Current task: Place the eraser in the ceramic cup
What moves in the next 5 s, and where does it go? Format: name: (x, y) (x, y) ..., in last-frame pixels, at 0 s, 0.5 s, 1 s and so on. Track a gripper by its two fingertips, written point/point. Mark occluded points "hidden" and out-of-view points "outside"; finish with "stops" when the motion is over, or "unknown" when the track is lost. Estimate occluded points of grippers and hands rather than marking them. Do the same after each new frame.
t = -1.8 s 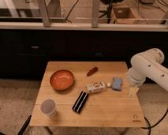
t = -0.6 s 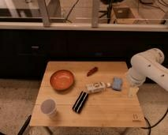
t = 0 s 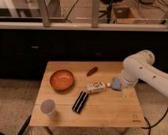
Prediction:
robot's right gripper: (125, 99)/(119, 80) (111, 100)/(104, 82) (104, 102)/(97, 85) (100, 103)/(92, 86) (97, 104)/(88, 88) (94, 105)/(85, 90) (94, 105)/(83, 91) (94, 106)/(82, 92) (94, 106)/(82, 93) (95, 105)/(81, 94) (95, 105)/(81, 95)

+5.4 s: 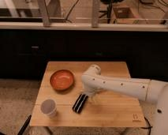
robot's right gripper: (95, 105)/(81, 96) (96, 106)/(80, 97) (95, 106)/(80, 98) (95, 106)/(79, 99) (95, 106)/(79, 99) (94, 106)/(78, 100) (94, 107)/(78, 100) (94, 107)/(78, 101) (94, 107)/(77, 101) stops

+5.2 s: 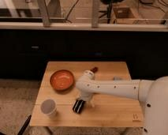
black eraser with white stripes: (80, 102) (80, 102) (80, 102) (82, 103) (83, 102) (84, 102) (84, 100) (82, 98) (78, 96) (75, 96) (71, 96)
robot's right gripper: (93, 108)/(77, 103) (93, 108)/(77, 103) (92, 108)/(77, 104) (90, 108)/(78, 105) (85, 106)/(83, 106) (85, 105)/(84, 105) (84, 103)/(83, 102) (82, 100)/(81, 100) (79, 99)/(77, 98) (75, 98)/(74, 98) (71, 98)/(70, 98)

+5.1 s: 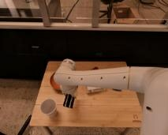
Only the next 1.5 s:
black eraser with white stripes: (70, 96) (67, 96) (62, 97) (59, 97)
robot's right gripper: (70, 98)/(69, 98) (66, 98)/(65, 98) (62, 99)/(61, 99) (58, 99)/(57, 99)

